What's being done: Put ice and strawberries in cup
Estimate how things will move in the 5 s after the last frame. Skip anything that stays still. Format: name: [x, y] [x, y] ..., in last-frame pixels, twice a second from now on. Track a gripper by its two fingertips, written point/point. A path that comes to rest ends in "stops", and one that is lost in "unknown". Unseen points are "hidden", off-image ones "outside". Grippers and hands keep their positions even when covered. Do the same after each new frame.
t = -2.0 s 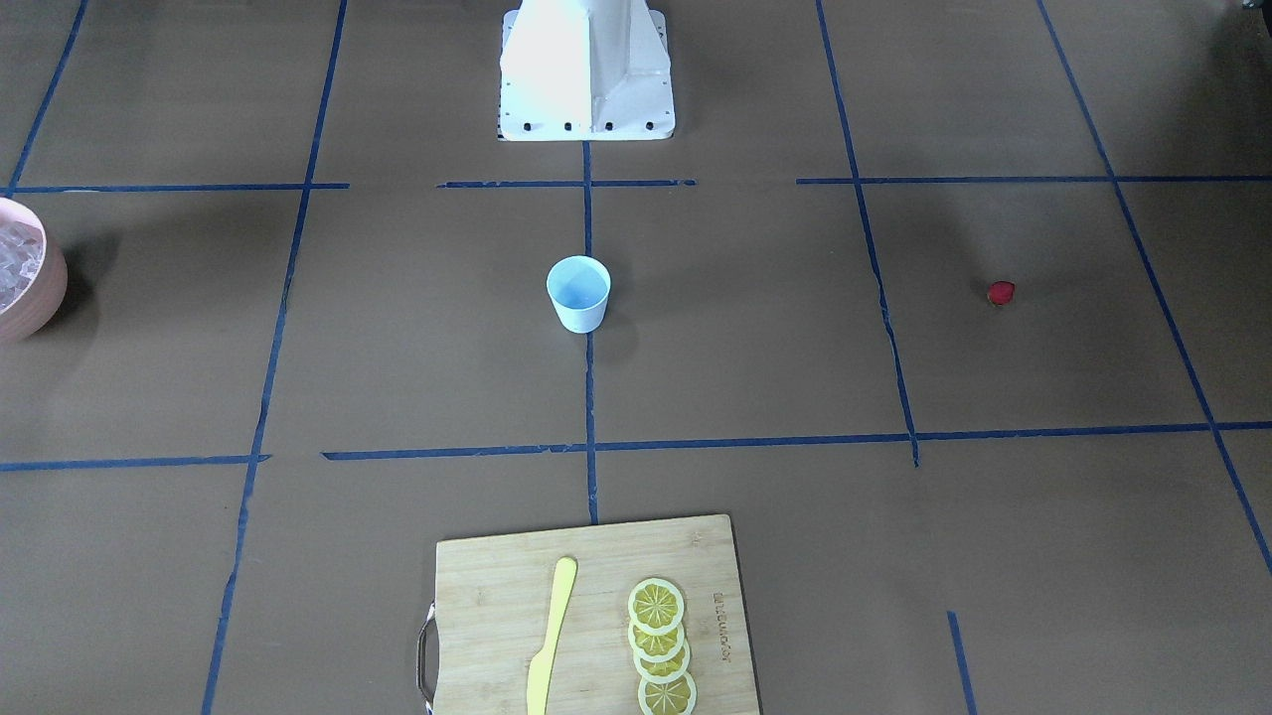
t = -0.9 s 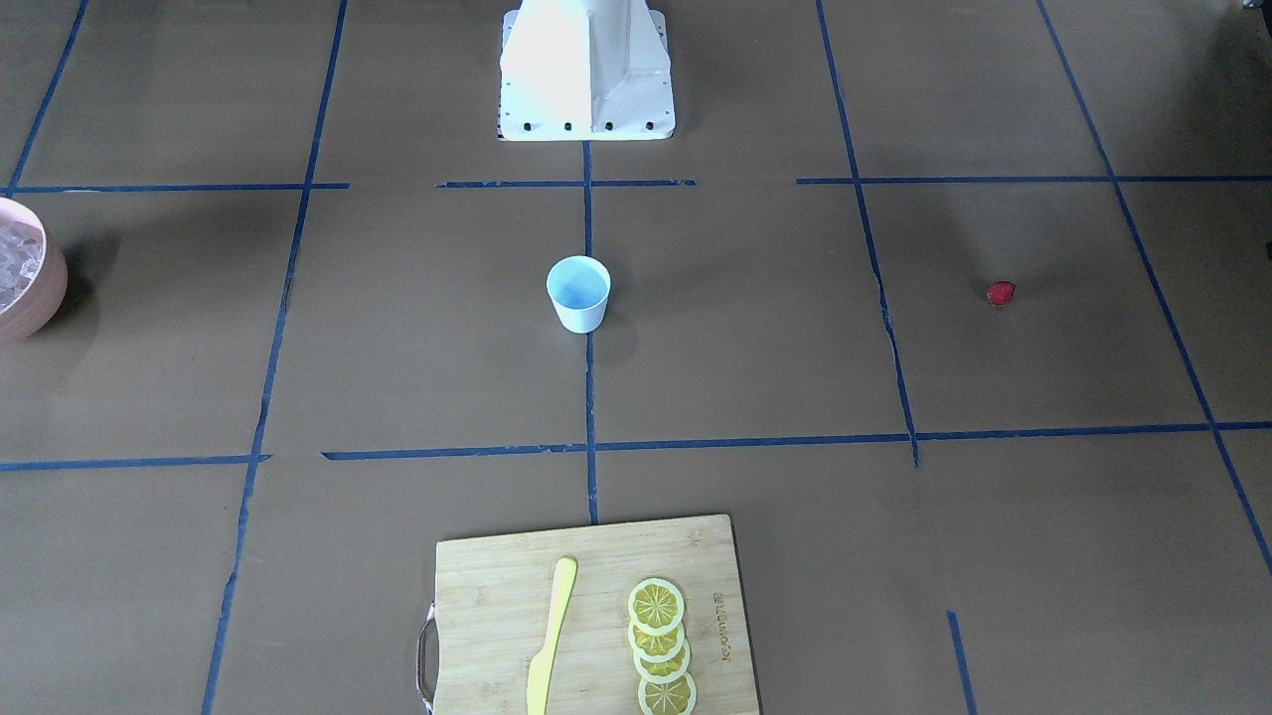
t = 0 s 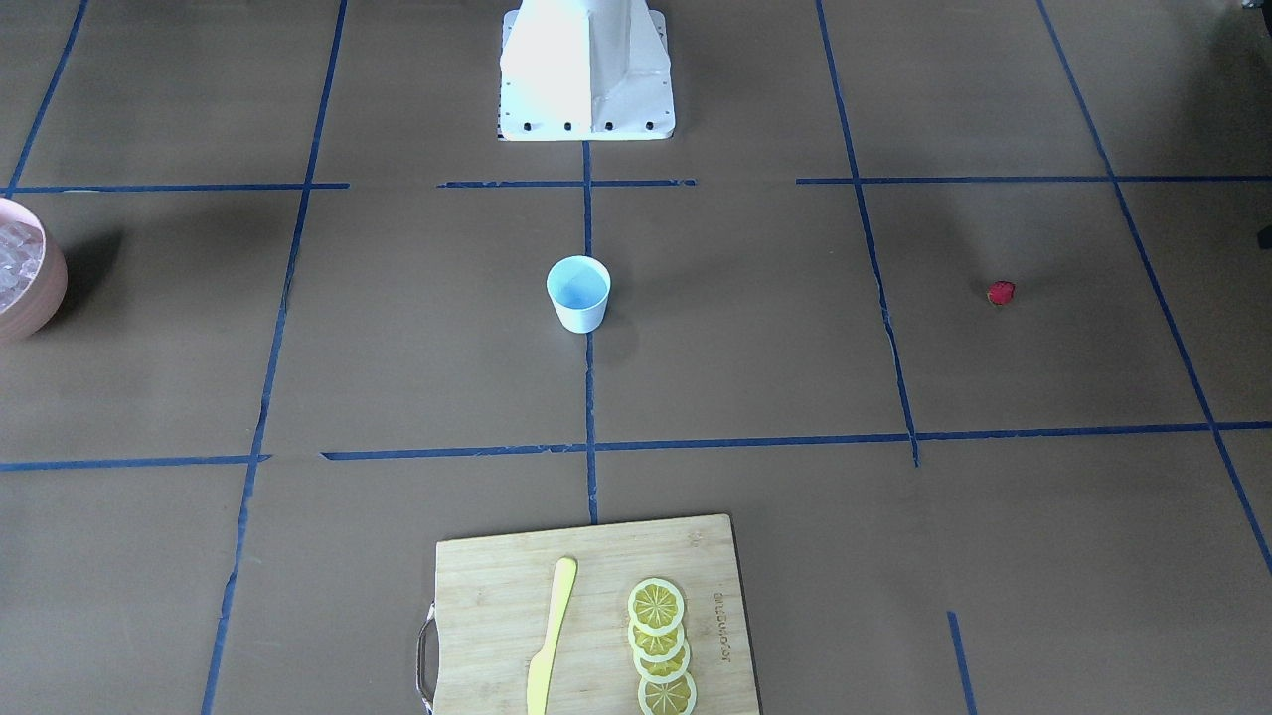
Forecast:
clear ice cube: hidden hidden hidden hidden hidden hidden hidden hidden [128, 255] [394, 259] [508, 268]
left gripper: outside outside [6, 242]/[0, 240] [10, 249]/[1, 247] [13, 256]/[3, 253] [16, 262]/[4, 258] outside outside [138, 264]/[122, 256] [406, 264]/[388, 256] [520, 267]/[498, 259]

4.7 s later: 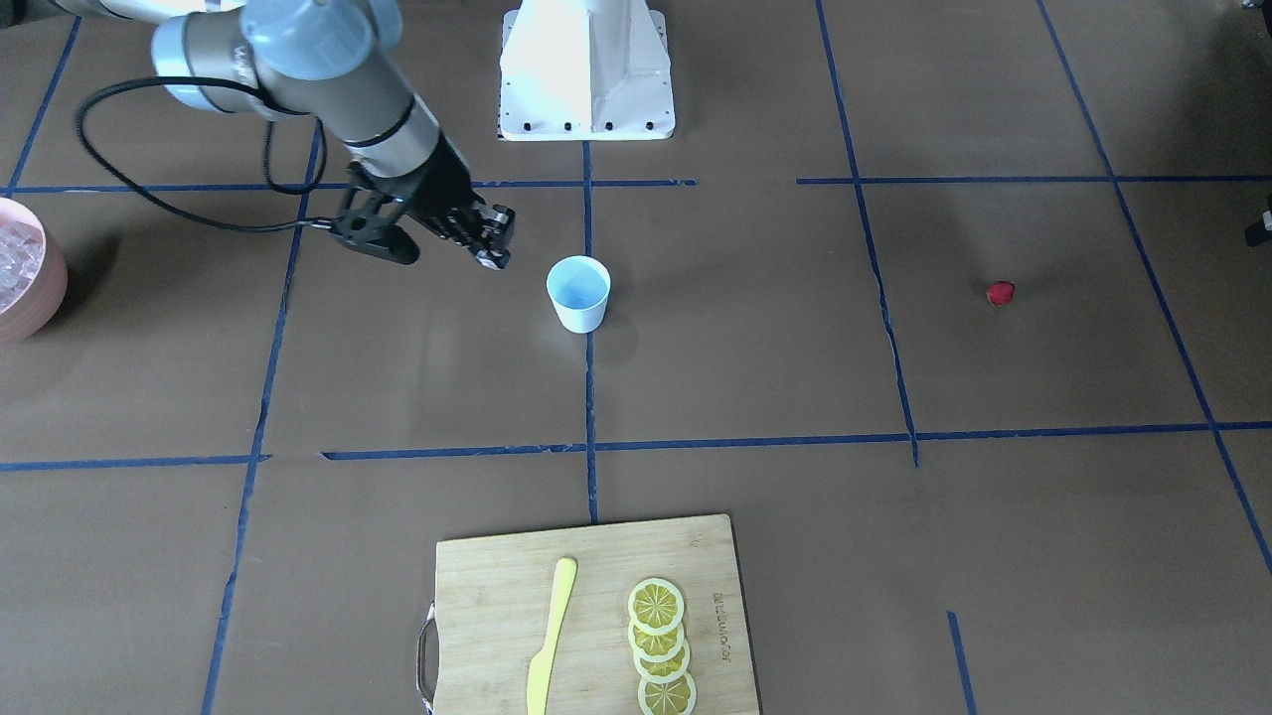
clear ice cube: [489, 260] [519, 272] [549, 284] [579, 297] stops
left gripper: [501, 264]/[483, 256] [530, 269]/[506, 261] [559, 274]/[529, 265] [589, 279]/[552, 270] [428, 284]/[383, 274] [241, 288]/[188, 278] outside outside outside outside outside

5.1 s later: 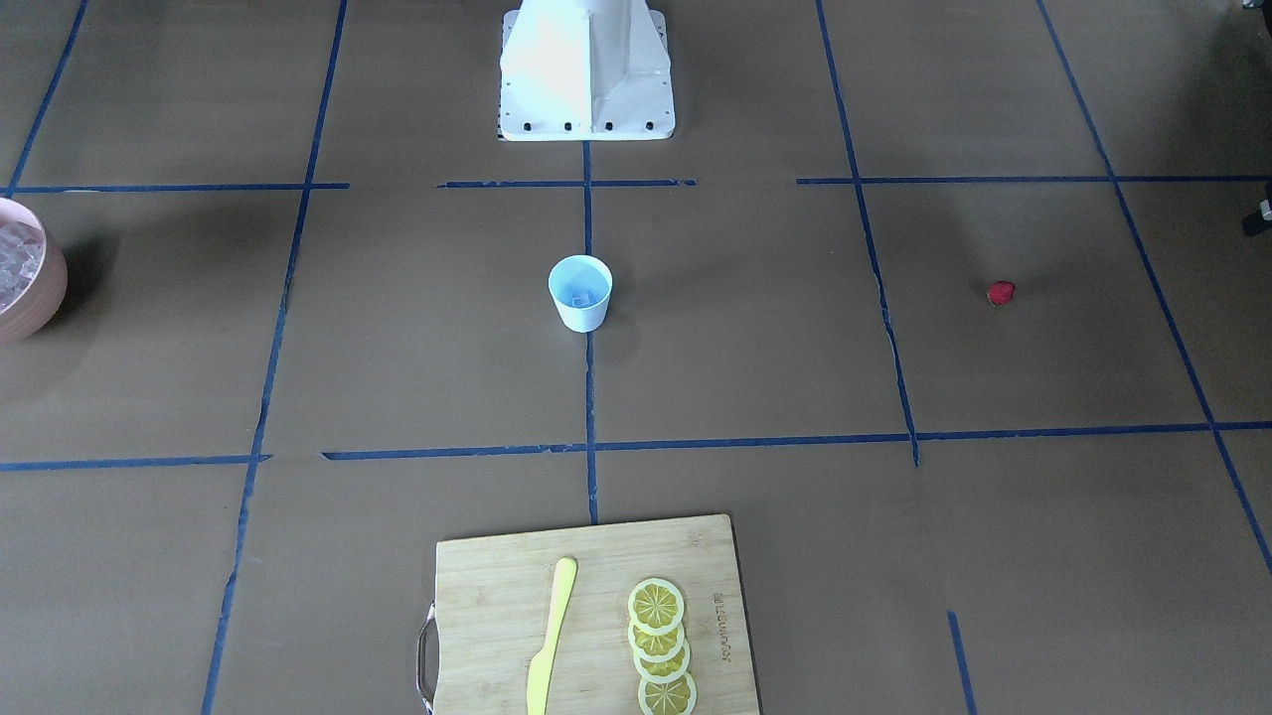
clear ice cube: hidden hidden hidden hidden hidden hidden hidden hidden [264, 248] [426, 249] [552, 258]
left gripper: outside outside outside outside outside outside outside outside [274, 242]/[252, 242] [437, 244]/[415, 242] [564, 254]/[544, 251]

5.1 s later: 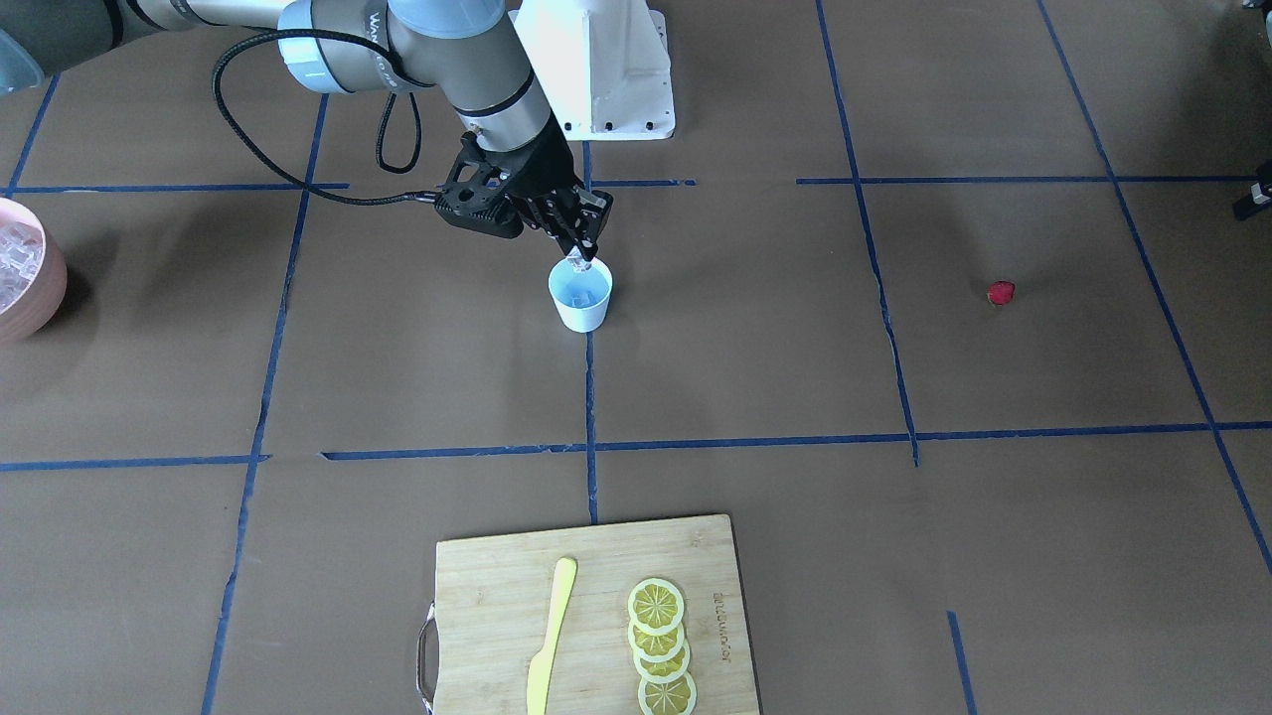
clear ice cube: [578, 260] [577, 282] [576, 298] stops
left gripper: [590, 256]/[570, 252] [590, 259]/[563, 252] [549, 262]/[516, 254] [411, 268]/[373, 260] outside outside outside outside outside outside outside

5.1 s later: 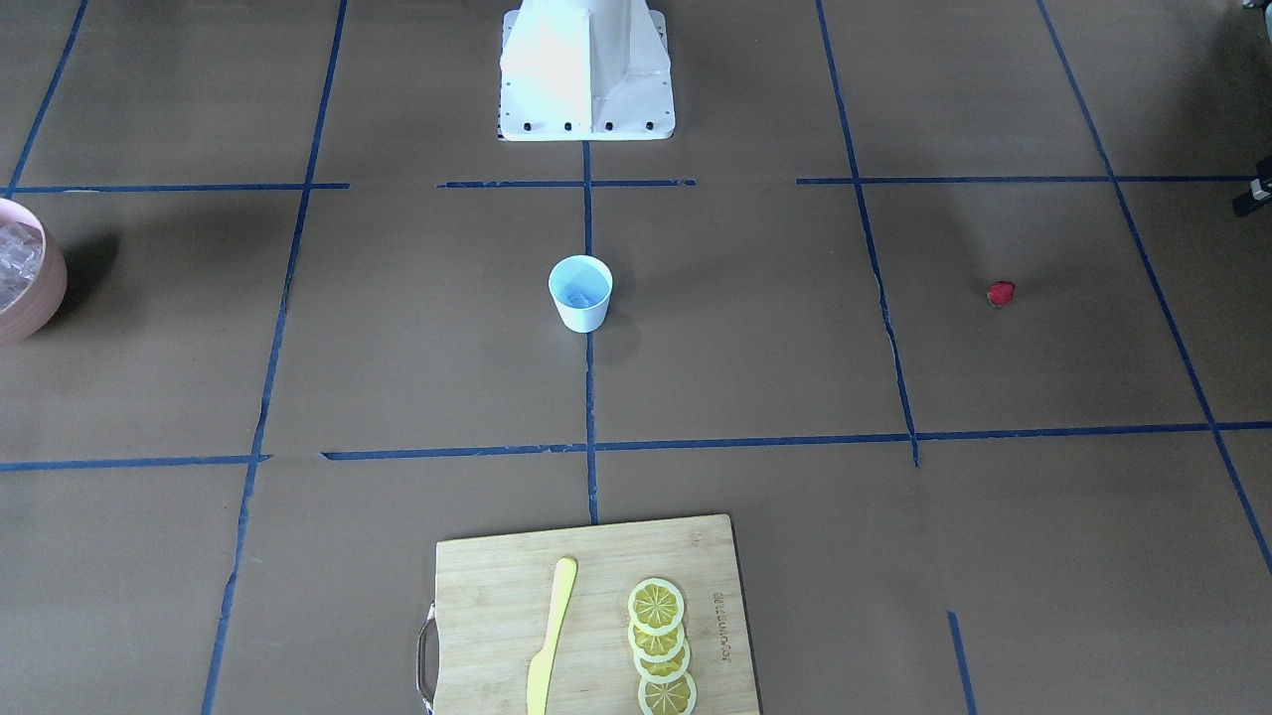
clear ice cube: hidden hidden hidden hidden hidden [161, 268] [379, 267] [559, 268] [573, 275] [576, 284] [578, 292]
left gripper: outside outside outside outside outside [177, 276]/[152, 271] [393, 275]/[370, 270] [571, 275]/[549, 269] [571, 279]/[540, 271] [526, 278]/[476, 263] [482, 275]/[414, 255]
right gripper: [1236, 212]/[1270, 220] [1236, 211]/[1270, 219] [1236, 210]/[1270, 219] [1236, 210]/[1270, 219] [1236, 209]/[1270, 217] [1236, 209]/[1270, 217] [1235, 209]/[1270, 217] [1234, 209]/[1270, 217] [1218, 213]/[1259, 222] [1172, 226]/[1228, 239] [1122, 241]/[1191, 256]

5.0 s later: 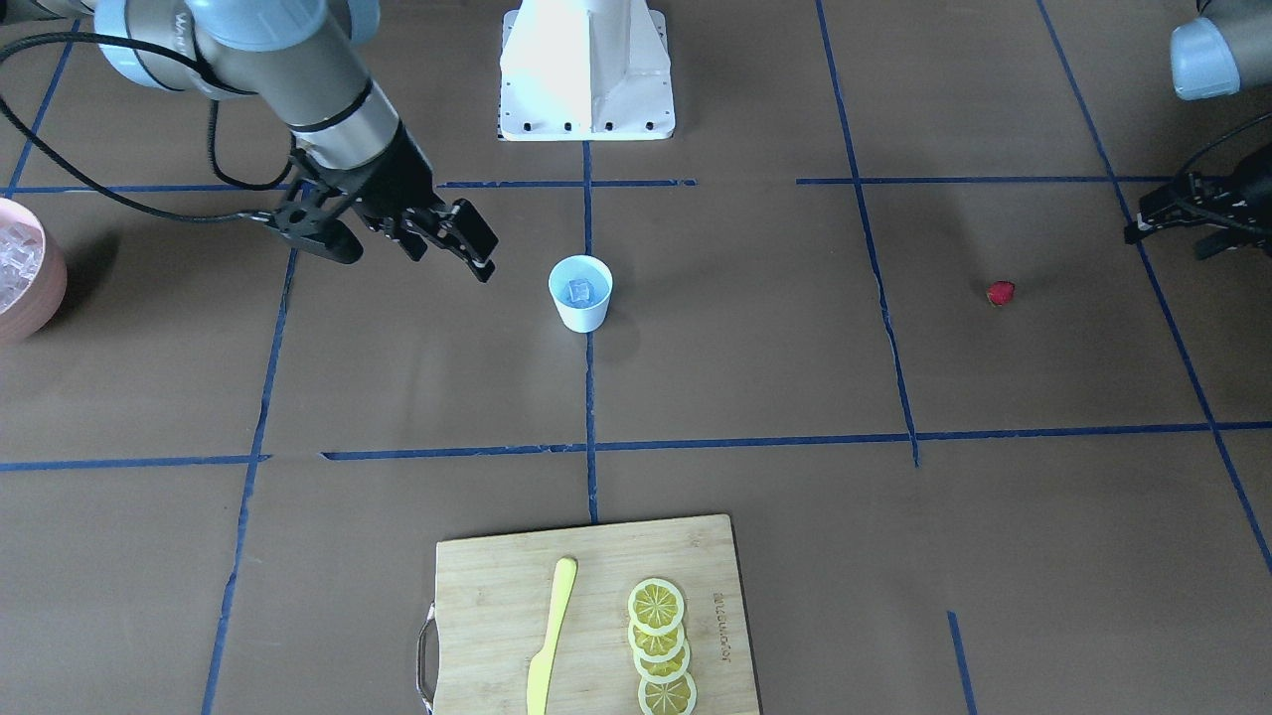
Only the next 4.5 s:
red strawberry: [1000, 292] [1000, 292] [1000, 292] [1000, 292] [1000, 292] [985, 286] [964, 278] [870, 252] [715, 226] [597, 238]
left gripper: [485, 276]/[417, 256] [445, 262]/[375, 246] [439, 260]/[370, 244] [439, 260]/[370, 244] [439, 260]/[370, 244] [433, 260]/[364, 244] [425, 260]/[356, 244] [383, 258]/[311, 244] [317, 256]/[243, 244] [281, 254]/[205, 244]
right gripper: [1129, 238]/[1198, 254] [1034, 273]/[1102, 282] [1010, 281]/[1072, 289] [997, 284]/[1052, 292] [983, 287]/[1032, 295] [967, 283]/[1008, 289] [951, 276]/[982, 279] [858, 249]/[884, 252] [703, 223]/[728, 226] [585, 235]/[611, 238]

